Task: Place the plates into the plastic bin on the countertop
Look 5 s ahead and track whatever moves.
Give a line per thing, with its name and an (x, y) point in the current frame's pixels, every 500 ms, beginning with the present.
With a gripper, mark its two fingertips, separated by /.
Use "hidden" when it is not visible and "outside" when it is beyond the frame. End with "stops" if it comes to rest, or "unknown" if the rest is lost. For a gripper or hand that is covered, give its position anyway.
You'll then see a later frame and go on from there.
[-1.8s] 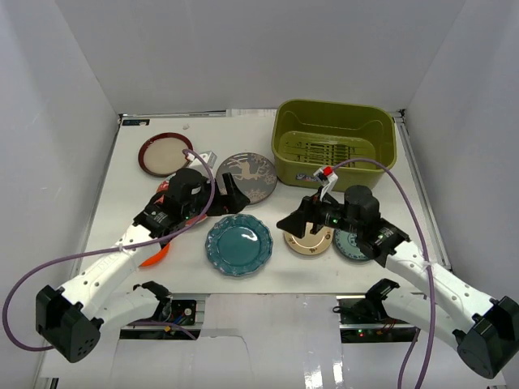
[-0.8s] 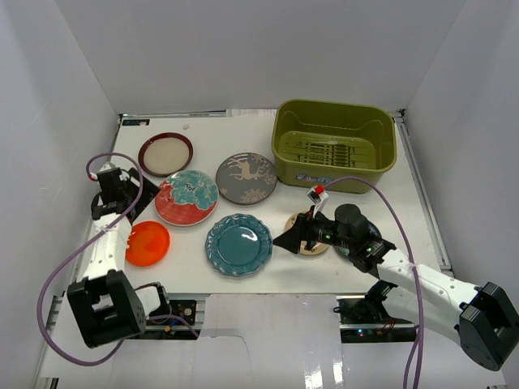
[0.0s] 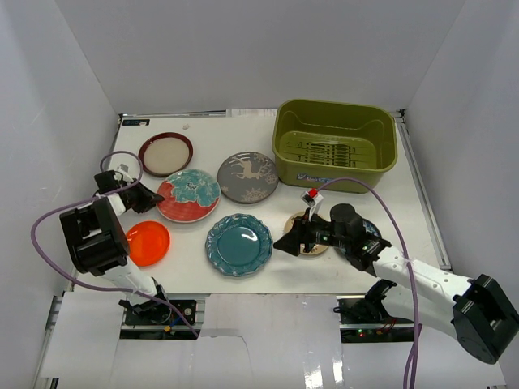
red and teal floral plate: (188, 195) (188, 198) (211, 190) (235, 187) (272, 165) (314, 143) (334, 142) (334, 149) stops
grey reindeer plate: (248, 177) (251, 176) (252, 176) (252, 176) (252, 176) (252, 176) (252, 176) (252, 176) (255, 175) (244, 178) (249, 191)
robot's left gripper: (161, 200)/(162, 199) (163, 197)/(163, 197) (176, 184)/(176, 184) (204, 175)/(204, 175) (211, 170)/(219, 166) (216, 178)/(228, 169) (216, 185)/(230, 177) (220, 182)/(232, 175) (230, 176)/(230, 176) (216, 182)/(216, 182) (222, 185)/(222, 185)
robot's right gripper: (273, 245)/(281, 238) (267, 242)/(279, 234) (255, 220)/(269, 213) (263, 187)/(280, 184) (278, 173)/(279, 173) (345, 136)/(345, 137) (355, 149)/(356, 149) (346, 139)/(368, 149) (336, 141)/(356, 147) (278, 204)/(295, 202) (273, 202)/(290, 204)

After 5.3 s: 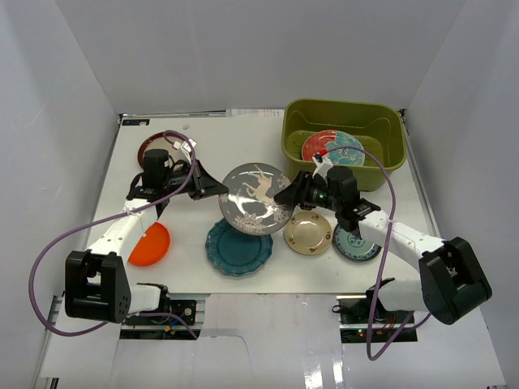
grey reindeer plate: (257, 199) (283, 165) (340, 126) (341, 146) (339, 150) (333, 151) stops
teal scalloped plate: (239, 245) (239, 245) (239, 245) (239, 245) (240, 245) (244, 243) (247, 239) (247, 233) (247, 220) (254, 216) (264, 199)
robot's left gripper: (227, 189)/(227, 189) (216, 188)/(227, 184) (198, 223)/(217, 216) (198, 239)/(216, 229) (205, 244)/(221, 234) (215, 241)/(219, 238) (218, 233)/(220, 232) (222, 225)/(223, 225) (223, 211)/(224, 211) (228, 204)/(229, 204) (224, 176)/(234, 170)
robot's right gripper: (275, 196)/(284, 198) (306, 162)/(306, 163) (361, 126)/(362, 126) (359, 147)/(360, 148) (352, 145)/(371, 158) (355, 140)/(374, 151) (289, 189)/(307, 187) (274, 222)/(290, 219) (271, 225)/(286, 222) (267, 218)/(278, 213) (283, 200)/(283, 200)

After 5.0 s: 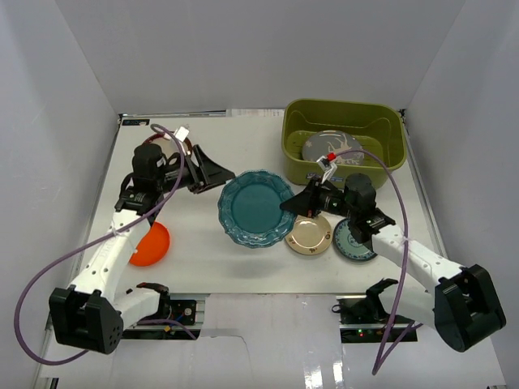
teal scalloped plate: (257, 208) (331, 110) (340, 141) (337, 147) (333, 148) stops
maroon-rimmed beige plate: (165, 153) (165, 153) (165, 153) (165, 153) (171, 152) (194, 164) (230, 165) (248, 177) (276, 164) (334, 133) (336, 147)
robot's left gripper: (225, 180)/(234, 174) (180, 163)/(194, 148) (150, 182)/(161, 164) (149, 178)/(158, 161) (153, 166)/(153, 166) (172, 176)/(172, 176) (204, 177)/(204, 177) (219, 180)/(219, 180) (224, 178)/(236, 176) (253, 219)/(268, 216) (273, 223)/(289, 222)
robot's right gripper: (281, 203)/(282, 203) (352, 120)/(353, 121) (357, 149)/(358, 150) (354, 143)/(369, 153) (356, 129)/(377, 139) (276, 174)/(293, 173) (262, 156)/(279, 155) (270, 159)/(272, 159) (303, 142)/(305, 143) (359, 127)/(361, 129) (359, 142)/(362, 144)

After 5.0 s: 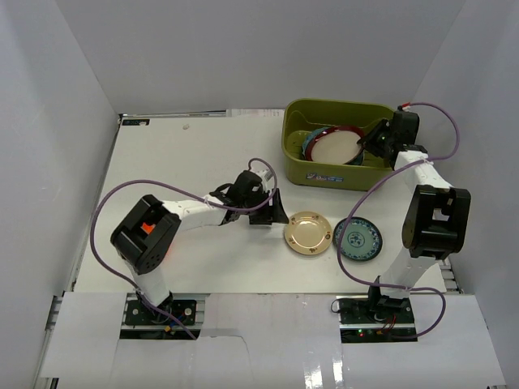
small cream plate: (308, 233) (310, 233) (301, 235) (305, 207) (329, 160) (343, 126) (336, 136) (332, 141) stops
small blue patterned plate: (358, 239) (360, 239) (361, 239) (361, 239) (361, 239) (333, 231) (318, 239) (324, 183) (329, 138) (324, 143) (323, 139)
robot's left gripper: (272, 223)/(288, 221) (290, 225)/(295, 225) (286, 225)/(286, 225) (280, 201)/(280, 201) (306, 149)/(306, 149) (322, 122)/(322, 122) (317, 131)/(318, 131) (314, 118)/(335, 121) (248, 126)/(270, 133) (217, 191)/(240, 199) (190, 164)/(215, 170)
robot's right gripper: (359, 142)/(361, 143) (360, 131)/(381, 144) (352, 169)/(373, 179) (365, 216)/(386, 231) (366, 239)/(383, 259) (352, 244)/(352, 245) (339, 248)/(339, 249) (343, 202)/(344, 202) (352, 139)/(352, 139) (339, 132)/(359, 143) (204, 202)/(224, 197)

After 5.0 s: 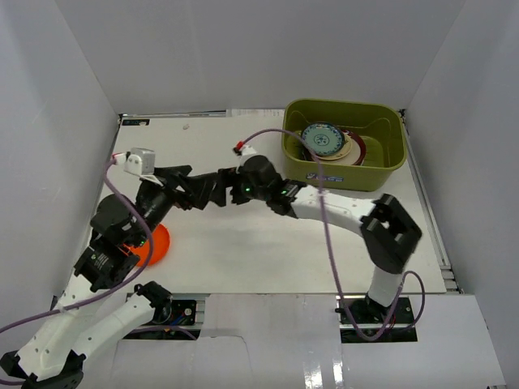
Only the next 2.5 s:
orange plate: (146, 243) (146, 243) (188, 214) (289, 125) (332, 135) (324, 136)
robot's left gripper: (193, 165)/(218, 172) (184, 168)/(208, 173) (173, 154)/(203, 158) (195, 167)/(223, 170) (208, 193)/(234, 195) (214, 182)/(239, 184)
robot's right gripper: (209, 197)/(229, 192) (158, 239)/(172, 235) (192, 229)/(192, 229) (340, 120)/(340, 120) (340, 139)/(357, 150) (336, 154)/(354, 154)

